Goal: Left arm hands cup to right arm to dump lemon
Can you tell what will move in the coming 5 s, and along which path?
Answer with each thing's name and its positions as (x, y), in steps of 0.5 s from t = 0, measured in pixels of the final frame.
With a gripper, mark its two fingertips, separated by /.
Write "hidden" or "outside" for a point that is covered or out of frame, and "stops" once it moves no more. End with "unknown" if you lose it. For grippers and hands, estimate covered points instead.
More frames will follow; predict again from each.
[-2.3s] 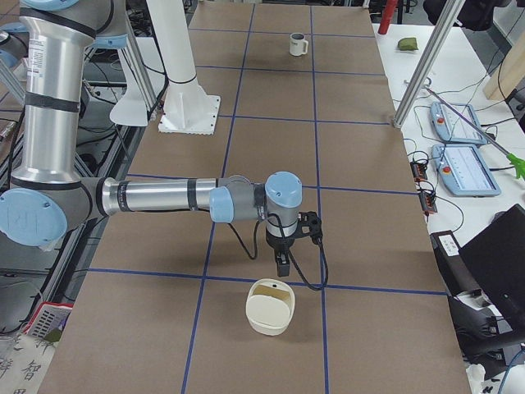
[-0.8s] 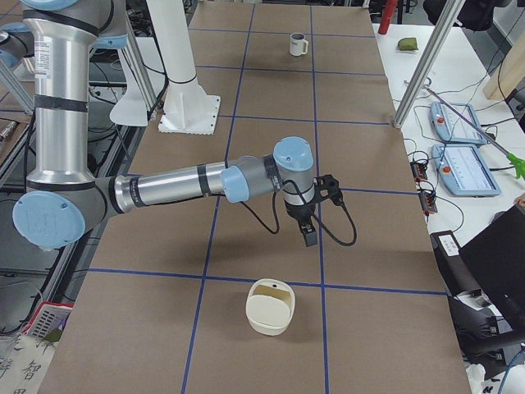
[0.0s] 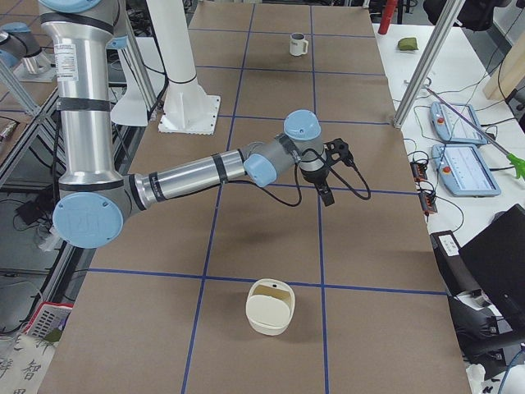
white mug: (298, 44) (298, 44) (298, 44) (298, 44) (298, 42) (306, 40) (323, 39) (328, 47) (330, 57) (333, 66) (329, 73)
robot's left gripper: outside/(305, 1) (302, 18)/(300, 25) (299, 31)/(298, 39) (299, 38)/(299, 39) (298, 38)/(298, 38) (302, 33)/(302, 34) (318, 33)/(318, 33) (330, 41)/(330, 41) (330, 56)/(330, 56) (326, 62)/(327, 62) (322, 68)/(322, 68)
robot's right gripper: (317, 185)/(329, 206) (315, 167)/(325, 186) (316, 163)/(325, 183) (316, 163)/(325, 183) (317, 162)/(327, 181) (321, 147)/(334, 164) (327, 134)/(343, 146) (323, 104)/(341, 109) (317, 85)/(332, 89) (312, 81)/(327, 84) (310, 81)/(325, 84)

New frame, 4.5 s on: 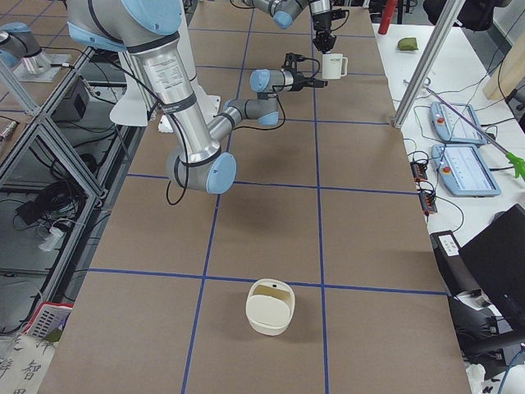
white mug: (333, 67) (329, 73) (326, 75) (324, 77) (322, 78) (321, 78) (320, 77) (320, 83) (320, 90) (321, 97) (325, 97)
robot's left gripper: (326, 62)/(327, 62) (322, 68)/(322, 68) (318, 71)/(318, 71) (316, 73)/(316, 73) (315, 73)/(316, 73) (314, 73)/(315, 73) (312, 73)/(313, 73) (311, 72)/(312, 72) (308, 67)/(314, 67) (310, 56)/(319, 56) (310, 56)/(319, 56)

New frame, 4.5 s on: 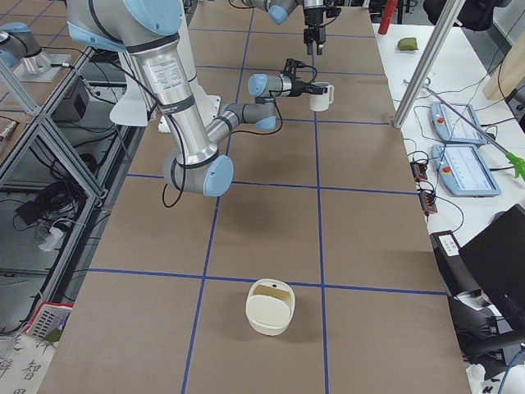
white mug: (321, 97) (325, 97) (329, 98) (333, 98) (331, 107) (319, 134) (304, 165) (289, 196) (279, 214) (271, 225) (263, 236)
robot's left gripper: (310, 56)/(319, 56) (310, 56)/(319, 56) (313, 54)/(319, 56) (316, 42)/(317, 47) (317, 20)/(313, 27) outside/(311, 6) outside outside outside stops
robot's right gripper: (315, 87)/(327, 90) (315, 86)/(327, 89) (320, 85)/(331, 92) (330, 86)/(339, 98) (330, 94)/(337, 109) (316, 114)/(322, 131) (297, 145)/(301, 166) (287, 186)/(287, 210) (283, 221)/(280, 246) (284, 236)/(279, 257) (266, 244)/(262, 256)

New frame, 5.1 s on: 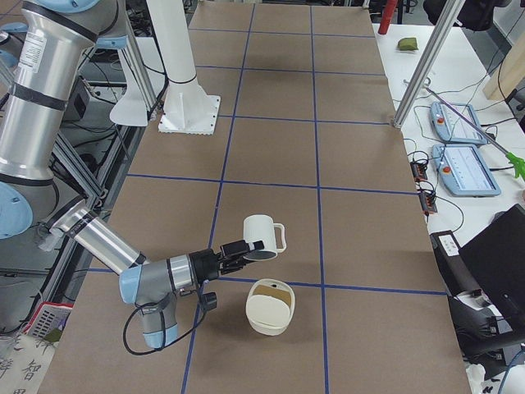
white mug: (262, 237) (262, 241) (263, 244) (264, 248) (262, 247) (259, 247) (257, 244) (255, 240) (256, 236) (274, 225) (307, 196)
robot's right gripper: (265, 245)/(260, 256) (264, 258)/(261, 261) (264, 265)/(262, 263) (265, 264)/(263, 260) (261, 266)/(259, 256) (260, 266)/(258, 256) (258, 253)/(256, 254) (252, 235)/(252, 252) (254, 226)/(259, 251) (272, 211)/(281, 236) (304, 183)/(316, 205)

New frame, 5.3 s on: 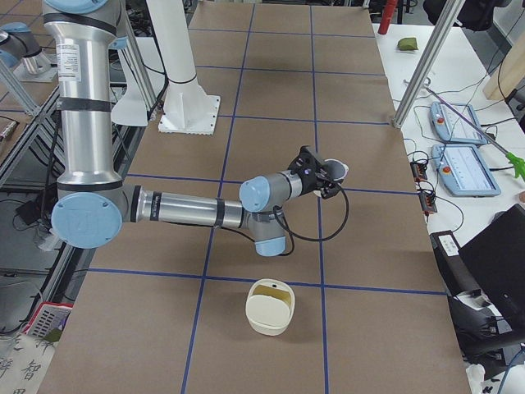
white mug: (331, 176) (340, 155) (348, 136) (351, 120) (346, 106) (338, 96) (328, 91) (324, 89) stops
robot's left gripper: outside outside (329, 7)/(330, 8) (331, 19)/(334, 20) (332, 35)/(337, 38) (331, 51)/(336, 54) (328, 57)/(333, 60) (326, 65)/(329, 67) (323, 71)/(325, 73) stops
robot's right gripper: (323, 165)/(339, 183) (339, 144)/(356, 156) (344, 122)/(360, 131) (346, 108)/(360, 116) (344, 95)/(357, 102) (334, 84)/(346, 90) (323, 81)/(334, 87) (319, 79)/(330, 85) stops

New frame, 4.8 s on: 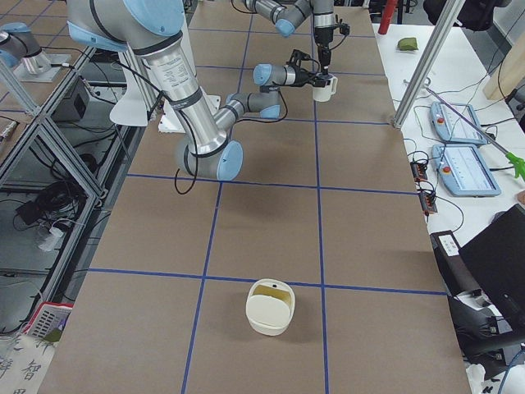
white mug: (323, 88) (323, 88) (323, 88) (323, 88) (323, 87) (325, 86) (326, 85) hidden hidden hidden (310, 54)
robot's left gripper: (323, 74)/(325, 76) (322, 75)/(324, 77) (321, 77)/(322, 78) (321, 78)/(321, 78) (322, 78)/(322, 78) (323, 78)/(323, 79) (324, 78)/(324, 78) (325, 75)/(326, 75) (325, 69)/(326, 69) (319, 58)/(319, 59) (307, 43)/(307, 44)
robot's right gripper: (319, 77)/(330, 83) (319, 76)/(330, 82) (319, 76)/(329, 82) (319, 76)/(329, 82) (312, 76)/(324, 82) (298, 76)/(309, 82) (288, 69)/(298, 76) (301, 71)/(311, 78) (326, 86)/(337, 95) (343, 106)/(354, 119) (355, 123)/(367, 139)

